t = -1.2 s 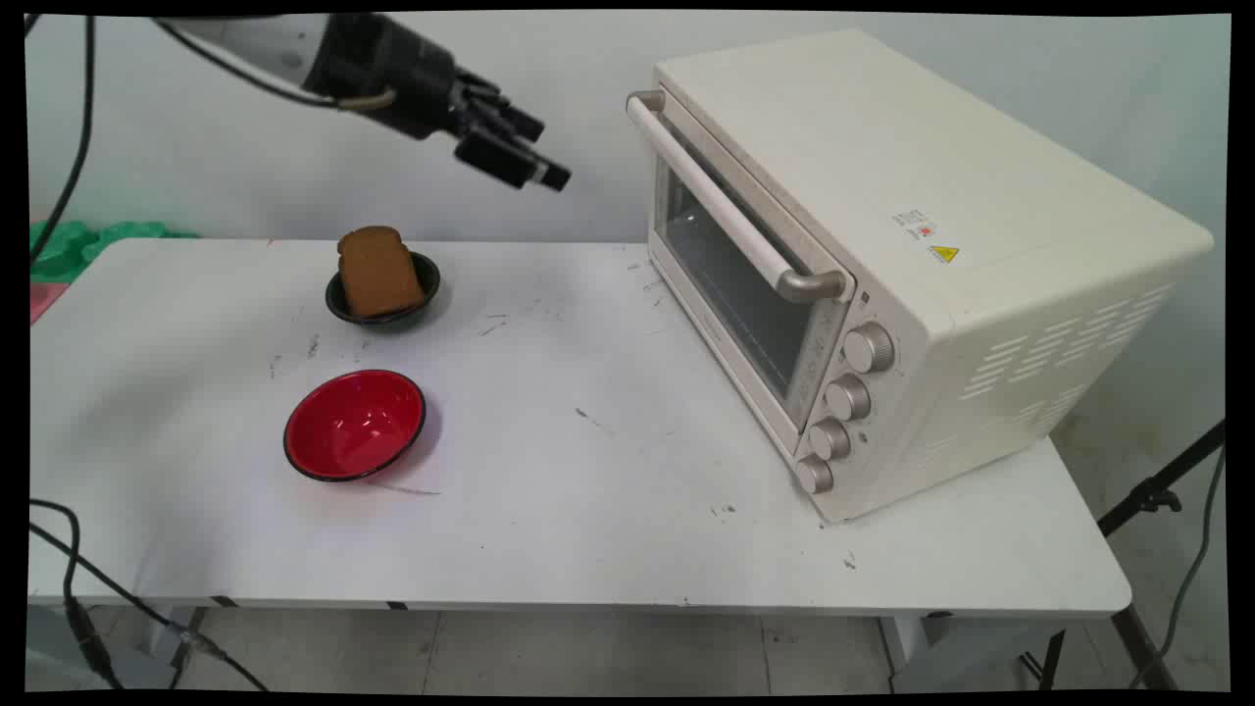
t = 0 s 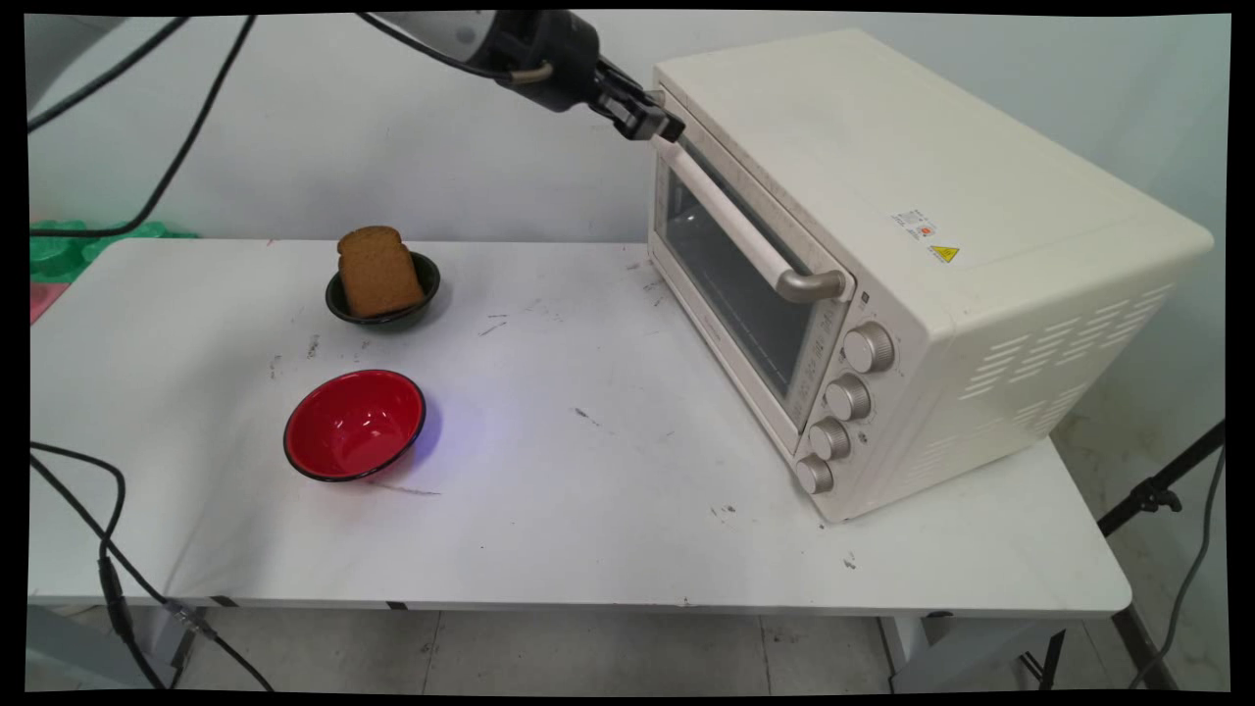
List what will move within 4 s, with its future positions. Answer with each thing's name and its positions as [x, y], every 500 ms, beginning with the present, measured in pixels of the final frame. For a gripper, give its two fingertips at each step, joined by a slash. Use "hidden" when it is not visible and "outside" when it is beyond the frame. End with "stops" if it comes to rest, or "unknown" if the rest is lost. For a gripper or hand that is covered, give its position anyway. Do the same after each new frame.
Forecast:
toaster oven glass door: [733, 259] [733, 259] [732, 260] [725, 263] [708, 271] [688, 281] [667, 293] [647, 313] [635, 328]
black robot gripper: [678, 133]/[665, 118] [699, 145]/[686, 132] [708, 157]/[697, 146] [701, 168]/[692, 159] [676, 186]/[668, 176] [638, 208]/[630, 197] [599, 233]/[592, 221] [564, 269]/[558, 257] [545, 296]/[539, 284]

